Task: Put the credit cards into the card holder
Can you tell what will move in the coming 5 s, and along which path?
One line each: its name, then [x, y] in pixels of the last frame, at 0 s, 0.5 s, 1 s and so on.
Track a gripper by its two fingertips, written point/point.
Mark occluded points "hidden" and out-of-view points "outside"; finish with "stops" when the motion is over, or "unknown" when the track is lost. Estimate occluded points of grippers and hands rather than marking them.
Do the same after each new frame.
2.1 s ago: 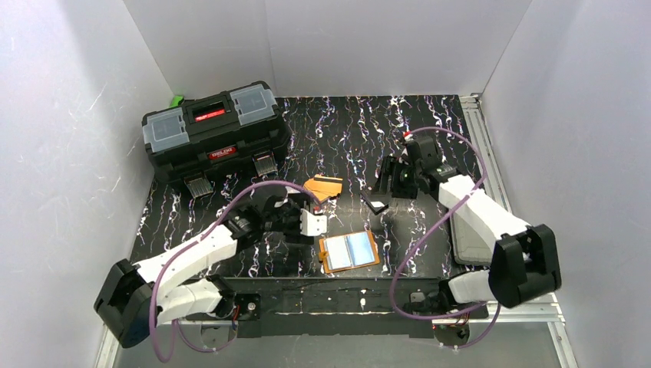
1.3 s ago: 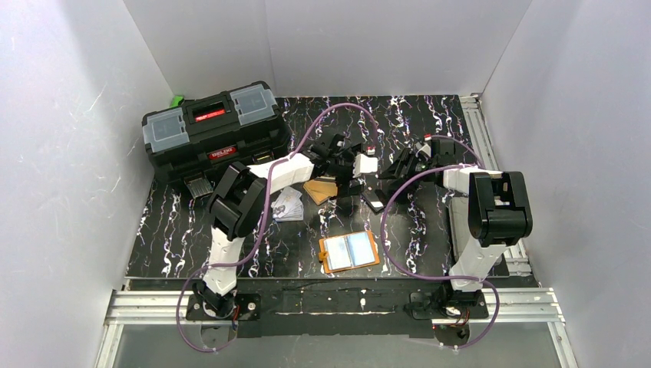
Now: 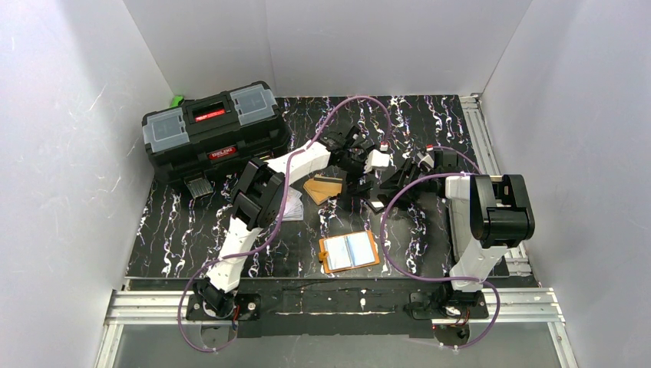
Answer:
robot's left gripper: [374, 171]/[369, 194] [376, 170]/[371, 193] [379, 170]/[375, 194] [380, 167]/[376, 191] [371, 170]/[365, 192] [372, 168]/[366, 190] [371, 168]/[366, 190] [373, 166]/[368, 189] [377, 165]/[373, 188] [368, 166]/[366, 188] [358, 167]/[356, 188]

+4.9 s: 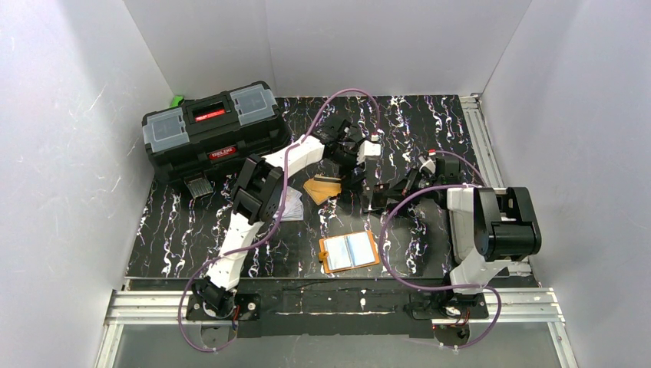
black credit card: [372, 199] [370, 203] [364, 225] [360, 242] stops
robot's left gripper: [363, 165]/[361, 186] [352, 164]/[351, 185] [327, 199]/[323, 225] [334, 218]/[325, 246] [333, 226]/[322, 253] stops
robot's right gripper: [385, 193]/[385, 193] [385, 192]/[385, 192] [367, 229]/[367, 229] [361, 240]/[362, 240] stops

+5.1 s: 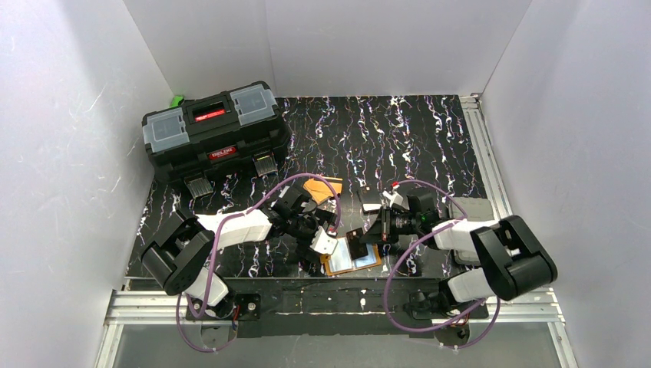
black credit card: [356, 243] [356, 243] [355, 243] [355, 245] [353, 249] [351, 251] [351, 255] [348, 251] [346, 252] [345, 255] [341, 256]
robot's right gripper: [360, 240]/[360, 240] [359, 238]/[360, 238] [359, 241]/[360, 241] [359, 243]/[359, 243] [357, 246]/[358, 246] [356, 247]/[356, 247] [352, 250]/[352, 250] [350, 253]/[351, 253] [346, 245]/[352, 245] [346, 249]/[354, 249] [341, 256]/[351, 253]

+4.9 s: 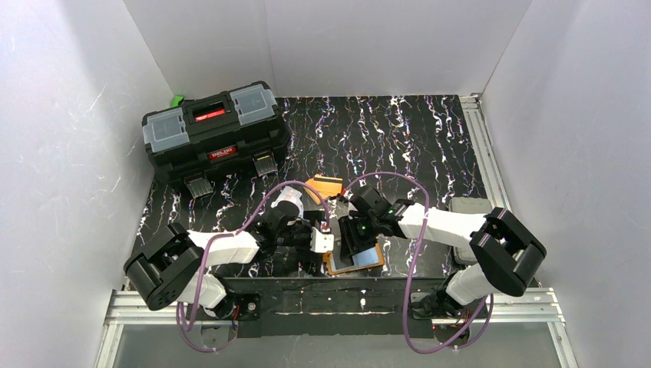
black credit card: [343, 256] [338, 256] [337, 255] [337, 254] [337, 254] [336, 254] [336, 253] [337, 250] [339, 240] [342, 231] [344, 225]
orange card holder: [354, 255] [349, 256] [349, 256] [349, 255] [349, 255] [348, 255] [348, 255] [348, 253] [347, 246] stops
robot's left gripper: [329, 225]/[327, 252] [332, 217]/[331, 244] [326, 213]/[326, 240] [326, 231]/[321, 257] [329, 236]/[323, 260] [331, 244]/[326, 258] [333, 246]/[330, 253] [332, 239]/[329, 253] [328, 239]/[328, 239] [349, 212]/[349, 212] [354, 230]/[354, 230]
robot's right gripper: [341, 256]/[350, 253] [331, 254]/[340, 250] [353, 240]/[368, 239] [367, 266]/[385, 269] [366, 273]/[383, 277] [365, 254]/[381, 258] [363, 252]/[377, 256] [364, 252]/[377, 256] [364, 253]/[377, 255] [364, 248]/[377, 249] [367, 243]/[380, 245]

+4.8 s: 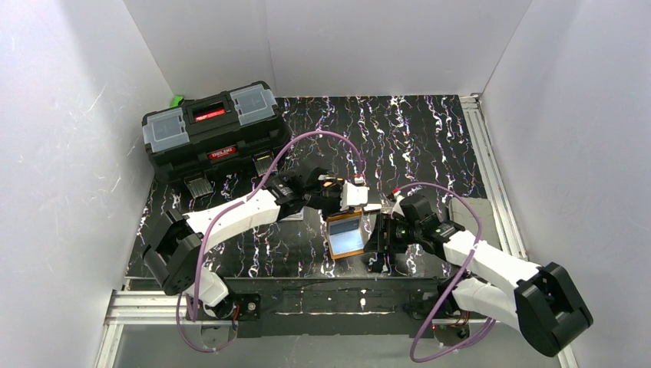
orange card holder: [345, 234] [350, 254] [351, 260] [353, 263] [355, 266] [356, 268] [357, 269] [356, 269] [354, 260] [350, 246] [343, 244]
robot's left gripper: [354, 212]/[354, 212] [354, 238]/[354, 238] [360, 246]/[360, 246] [366, 265]/[366, 265] [368, 278]/[367, 279] [359, 271]/[354, 284] [340, 268]/[333, 283] [348, 267]/[341, 280] [350, 263]/[349, 264] [343, 228]/[343, 230] [333, 242]/[333, 243]
robot's right gripper: [364, 248]/[377, 249] [371, 237]/[383, 239] [374, 237]/[386, 240] [366, 226]/[376, 228] [361, 247]/[365, 247] [359, 266]/[363, 267] [360, 267]/[363, 267] [360, 267]/[363, 267] [359, 262]/[363, 262] [354, 226]/[363, 225] [356, 240]/[364, 239]

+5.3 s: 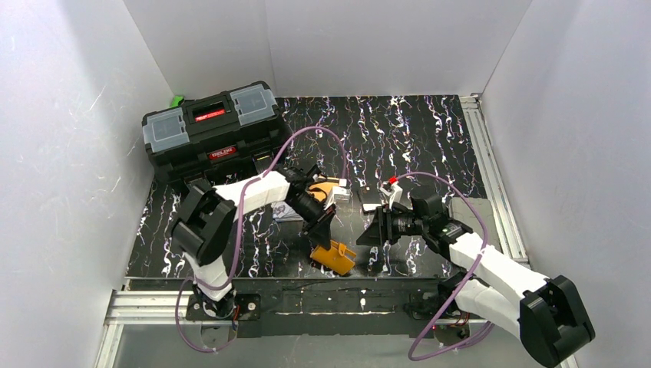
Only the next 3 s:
robot's left gripper: [332, 244]/[332, 245] [337, 237]/[336, 238] [336, 226]/[338, 235] [330, 200]/[334, 213] [319, 222]/[314, 250] [330, 235]/[323, 254] [331, 244]/[326, 254]
robot's right gripper: [356, 240]/[363, 238] [350, 250]/[359, 243] [346, 245]/[358, 234] [346, 255]/[359, 244] [349, 252]/[357, 248] [353, 252]/[355, 251] [355, 252]/[356, 252]

